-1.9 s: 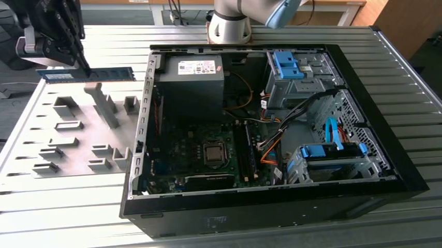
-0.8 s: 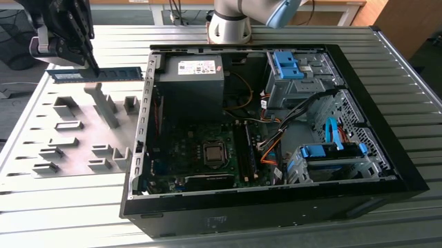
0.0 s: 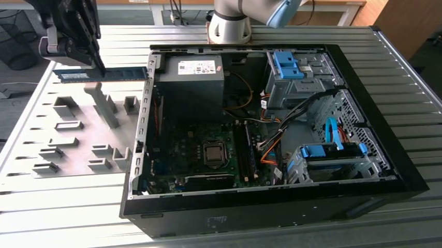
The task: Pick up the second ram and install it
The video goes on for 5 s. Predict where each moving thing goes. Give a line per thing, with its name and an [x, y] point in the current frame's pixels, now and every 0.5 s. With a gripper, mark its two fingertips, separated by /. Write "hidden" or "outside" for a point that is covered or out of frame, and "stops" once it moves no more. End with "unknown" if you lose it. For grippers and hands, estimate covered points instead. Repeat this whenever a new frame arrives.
blue RAM stick: [101, 74] [105, 74] [108, 74] [112, 74] [117, 74] [121, 74] [126, 74] [131, 74] [137, 74] [142, 74] [148, 73]
gripper: [100, 79]/[100, 81] [104, 79]/[104, 81] [108, 79]/[107, 81] [112, 79]/[111, 81] [115, 79]/[115, 81] [120, 79]/[120, 81] [124, 79]/[124, 81] [129, 79]/[129, 80] [135, 79]/[135, 80] [141, 78]/[140, 80] [146, 78]/[146, 80]

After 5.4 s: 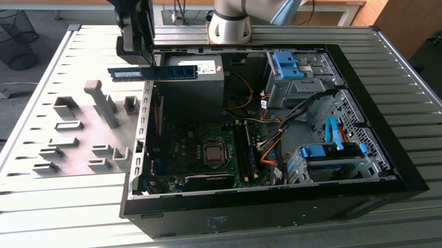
blue RAM stick: [153, 73] [158, 73] [163, 73] [168, 73] [174, 73] [178, 73] [183, 72] [189, 72] [198, 72] [206, 72] [214, 72]
gripper: [150, 78]/[150, 80] [156, 78]/[155, 80] [161, 78]/[160, 80] [166, 78]/[165, 80] [171, 78]/[170, 80] [175, 78]/[175, 79] [180, 78]/[180, 79] [186, 78]/[186, 79] [194, 77]/[194, 79] [203, 77]/[203, 79] [210, 77]/[210, 79]

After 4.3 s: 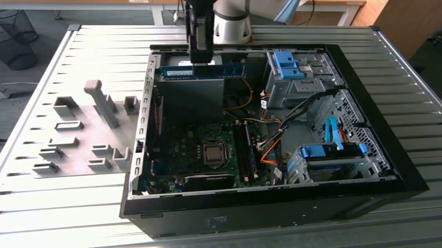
blue RAM stick: [203, 72] [211, 72] [217, 72] [220, 72] [223, 72] [226, 72] stops
gripper: [199, 77]/[200, 79] [207, 77]/[207, 79] [214, 77]/[214, 79] [221, 77]/[221, 78] [224, 77]/[224, 78] stops

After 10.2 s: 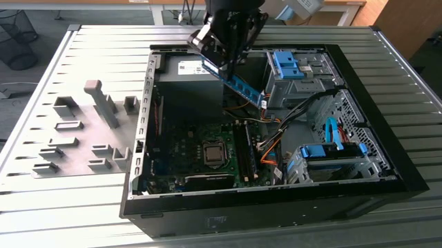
blue RAM stick: [231, 81] [231, 82] [230, 83] [230, 85] [230, 86] [229, 87] stops

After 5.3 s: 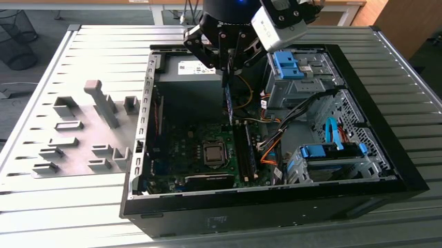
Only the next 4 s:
blue RAM stick: [228, 90] [229, 92] [230, 95] [231, 97] [232, 99] [232, 100] stops
gripper: [228, 89]/[226, 89] [228, 91]/[226, 91] [230, 93]/[228, 93] [230, 96]/[228, 96] [231, 98]/[229, 98] stops

